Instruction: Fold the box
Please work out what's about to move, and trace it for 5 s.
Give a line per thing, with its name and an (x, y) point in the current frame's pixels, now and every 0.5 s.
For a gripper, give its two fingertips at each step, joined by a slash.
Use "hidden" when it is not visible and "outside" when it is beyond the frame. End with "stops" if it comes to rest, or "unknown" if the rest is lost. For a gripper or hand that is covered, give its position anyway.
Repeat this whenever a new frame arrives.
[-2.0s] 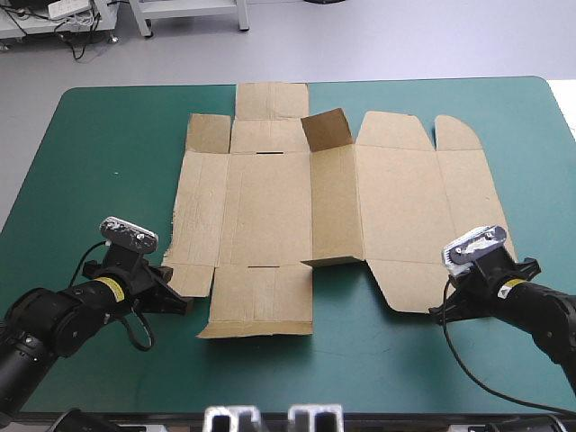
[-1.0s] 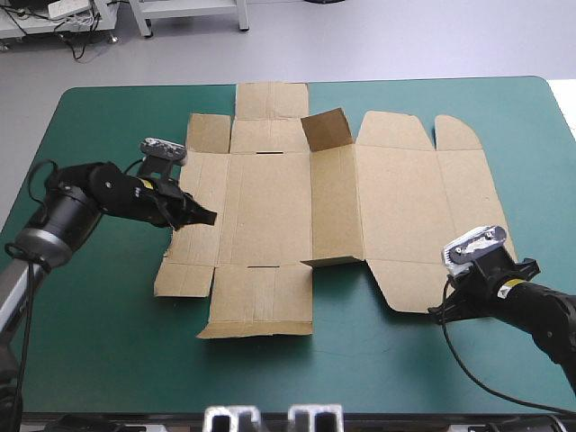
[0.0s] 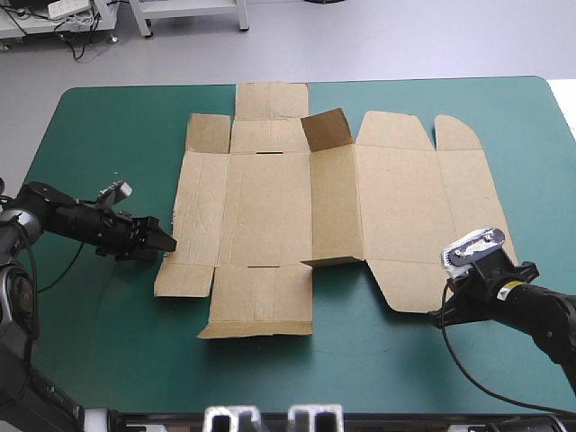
brown cardboard box: (331, 209) (332, 208) (334, 208) (343, 205) (352, 202) (350, 202) (344, 229) (324, 265) (298, 260) (302, 254) (290, 244)
left gripper: (176, 245)/(160, 258) (199, 241)/(190, 249) (218, 235)/(215, 238) (222, 216)/(218, 220) (225, 198)/(221, 202) (225, 178)/(220, 180) (259, 171)/(253, 168) (257, 173)/(252, 168) (245, 171)/(243, 165) (252, 162)/(251, 155) (244, 155)/(243, 149)
right gripper: (428, 318)/(433, 312) (428, 318)/(432, 312) (428, 318)/(432, 312) (428, 317)/(432, 312) (428, 317)/(432, 312) (428, 306)/(432, 301) (437, 253)/(441, 247) (440, 182)/(444, 175) (424, 122)/(428, 117) (417, 109)/(421, 106) (406, 128)/(410, 126)

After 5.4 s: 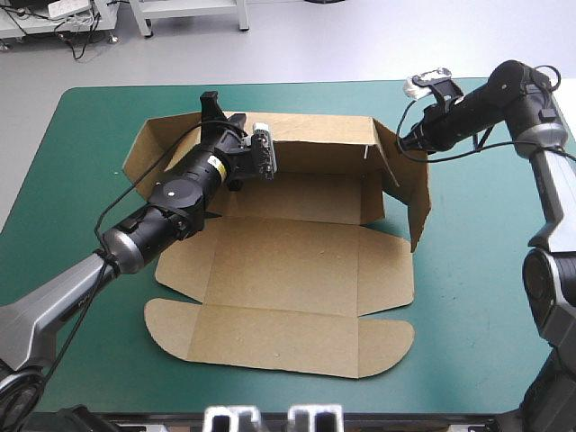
brown cardboard box: (280, 236) (277, 241) (276, 243) (276, 244) (276, 245) (276, 245) (284, 249) (288, 252) (290, 253) (310, 257) (357, 247)
left gripper: (238, 149)/(237, 143) (243, 156)/(242, 150) (241, 161)/(240, 155) (236, 165)/(236, 159) (236, 166)/(235, 160) (236, 166)/(235, 160) (249, 162)/(248, 156) (252, 163)/(251, 157) (247, 205)/(243, 146) (260, 233)/(237, 153) (251, 224)/(221, 153)
right gripper: (397, 144)/(400, 142) (391, 187)/(387, 173) (386, 193)/(387, 195) (382, 191)/(391, 216) (375, 204)/(395, 231) (345, 209)/(372, 231) (341, 191)/(363, 215) (344, 193)/(361, 215) (359, 185)/(364, 213) (365, 186)/(369, 196) (402, 172)/(407, 175)

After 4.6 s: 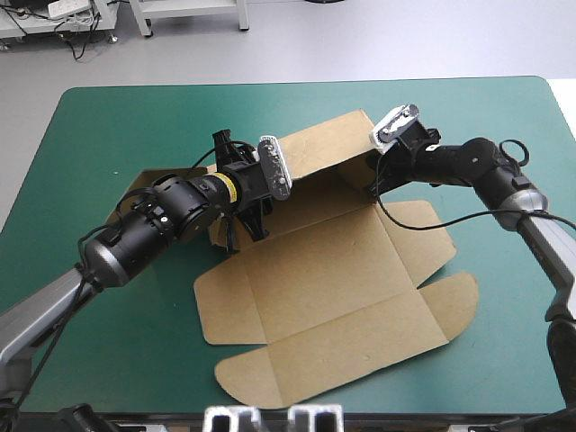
brown cardboard box: (315, 258) (369, 254) (398, 274) (381, 263) (373, 246) (373, 246) (373, 246) (370, 241) (364, 224) (359, 155) (348, 140)
left gripper: (264, 238)/(236, 155) (232, 208)/(207, 153) (169, 157)/(164, 154) (169, 161)/(164, 158) (171, 164)/(167, 160) (171, 163)/(167, 160) (171, 163)/(167, 161) (174, 163)/(170, 161) (174, 160)/(170, 157) (145, 143)/(141, 140) (170, 136)/(170, 141)
right gripper: (366, 186)/(370, 192) (412, 173)/(417, 175) (439, 170)/(444, 171) (423, 153)/(429, 156) (407, 133)/(415, 135) (408, 143)/(416, 144) (406, 166)/(416, 168) (400, 153)/(412, 157) (405, 143)/(411, 145) (435, 88)/(440, 91) (427, 66)/(432, 70)

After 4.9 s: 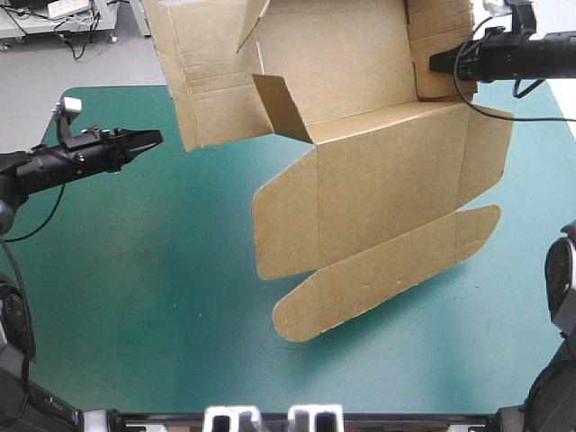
brown cardboard box: (347, 135) (359, 173) (362, 185) (347, 185) (344, 184) (342, 192) (335, 193) (340, 197) (339, 213) (337, 228) (337, 240)
left gripper: (162, 136)/(162, 140) (220, 138)/(220, 143) (245, 128)/(245, 133) (248, 121)/(248, 127) (250, 122)/(246, 128) (255, 128)/(249, 141) (250, 131)/(237, 147) (255, 133)/(236, 150) (270, 140)/(247, 156) (284, 147)/(257, 161) (294, 154)/(264, 166)
right gripper: (429, 62)/(435, 67) (410, 89)/(416, 91) (394, 102)/(400, 104) (369, 109)/(376, 110) (365, 107)/(371, 109) (354, 110)/(361, 112) (348, 108)/(354, 111) (355, 118)/(364, 121) (358, 135)/(374, 142) (361, 153)/(384, 162) (362, 166)/(391, 177)

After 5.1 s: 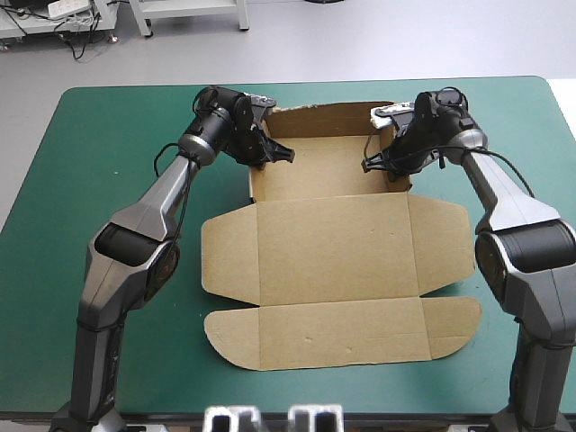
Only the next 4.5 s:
brown cardboard box: (337, 240) (338, 242) (333, 240) (333, 240) (340, 239) (380, 230) (476, 203) (507, 198) (512, 202) (516, 206)
left gripper: (294, 156)/(264, 167) (283, 154)/(266, 162) (235, 95)/(229, 95) (197, 265)/(193, 261) (192, 285)/(189, 280) (192, 283)/(189, 278) (194, 275)/(190, 270) (194, 272)/(191, 266) stops
right gripper: (362, 166)/(391, 177) (365, 160)/(375, 176) (381, 115)/(391, 118) (380, 134)/(392, 143) (368, 154)/(377, 169) (387, 133)/(394, 139) (497, 113)/(503, 116) (525, 98)/(534, 97) (518, 84)/(530, 78) (511, 69)/(526, 59)

